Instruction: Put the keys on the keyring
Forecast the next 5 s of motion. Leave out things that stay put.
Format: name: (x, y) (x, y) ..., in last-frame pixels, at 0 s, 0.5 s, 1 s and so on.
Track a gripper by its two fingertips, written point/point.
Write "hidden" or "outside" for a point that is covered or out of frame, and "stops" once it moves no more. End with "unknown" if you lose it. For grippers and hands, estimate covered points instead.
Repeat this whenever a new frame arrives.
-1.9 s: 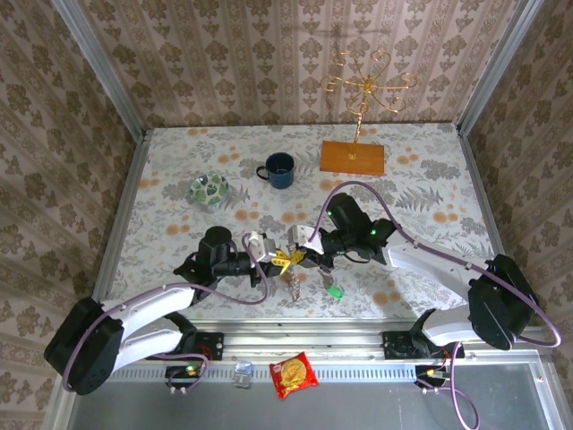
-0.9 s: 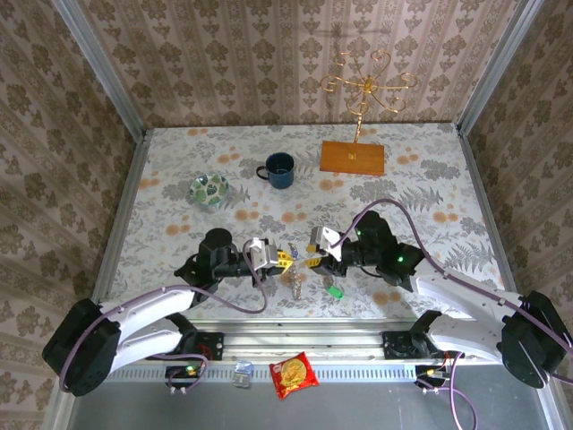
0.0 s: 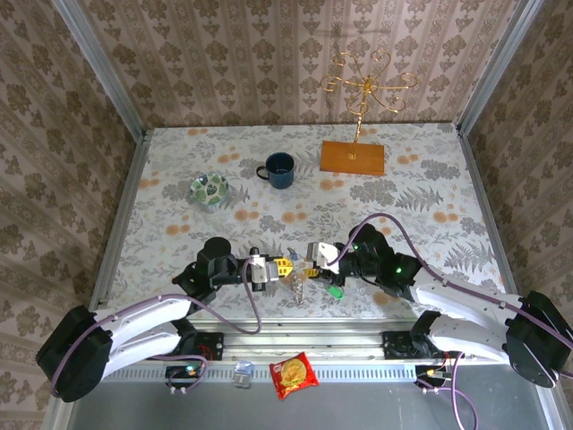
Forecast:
large metal keyring: (295, 277) (291, 269) (293, 263) stops
key with green tag: (333, 289) (333, 290) (333, 290) (333, 290) (333, 290) (332, 290) (333, 293) (316, 269) (304, 260) stops
robot's left gripper: (293, 265)/(293, 266) (289, 258)/(289, 259) (290, 259)/(290, 260) (291, 259)/(291, 260) (291, 259)/(291, 260) (291, 259)/(291, 260) (291, 259)/(291, 260) (291, 258)/(291, 258) (291, 257)/(291, 258) stops
robot's right gripper: (304, 270)/(305, 261) (329, 282)/(338, 279) (329, 281)/(339, 281) (328, 285)/(334, 286) (328, 284)/(332, 285) (326, 285)/(330, 286) (327, 285)/(328, 285) (320, 262)/(321, 261) (308, 262)/(308, 262) (295, 256)/(295, 256) (300, 251)/(300, 251)

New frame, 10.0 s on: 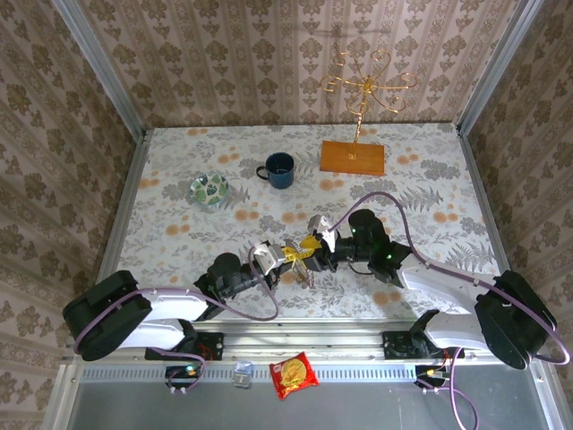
robot's right gripper: (297, 256)/(300, 246) (305, 256)/(307, 245) (304, 257)/(305, 253) (302, 254)/(302, 254) (300, 257)/(300, 257) (303, 262)/(304, 252) (300, 254)/(301, 247) (300, 253)/(300, 253) (298, 256)/(298, 255) (301, 255)/(302, 248) (306, 250)/(308, 241)

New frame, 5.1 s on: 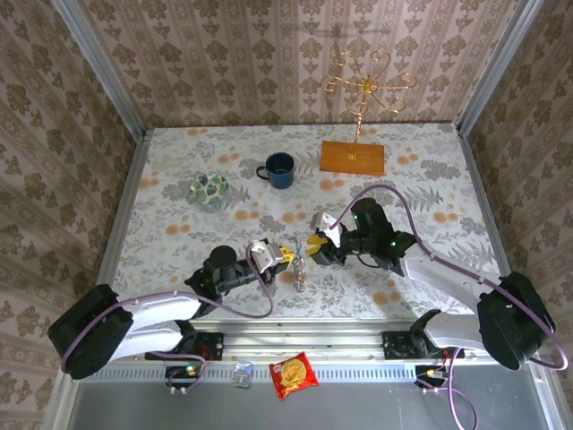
robot's right gripper: (305, 253)/(307, 243) (299, 250)/(300, 243) (297, 252)/(297, 246) (295, 251)/(295, 250) (294, 249)/(294, 249) (289, 254)/(289, 253) (297, 253)/(297, 242) (295, 252)/(294, 243) (295, 250)/(295, 249) (293, 254)/(293, 254) (301, 256)/(301, 247)

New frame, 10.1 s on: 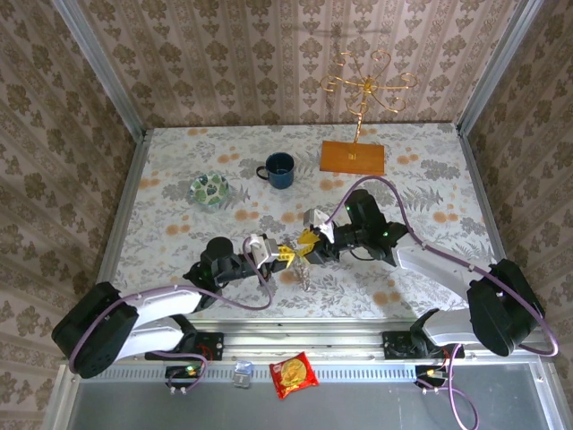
robot's right gripper: (297, 253)/(298, 243) (295, 250)/(295, 250) (294, 252)/(294, 251) (293, 257)/(293, 257) (294, 257)/(294, 257) (300, 255)/(300, 249) (299, 253)/(299, 252) (300, 254)/(300, 254) (297, 256)/(297, 247) (297, 255)/(297, 254) (300, 254)/(300, 254)

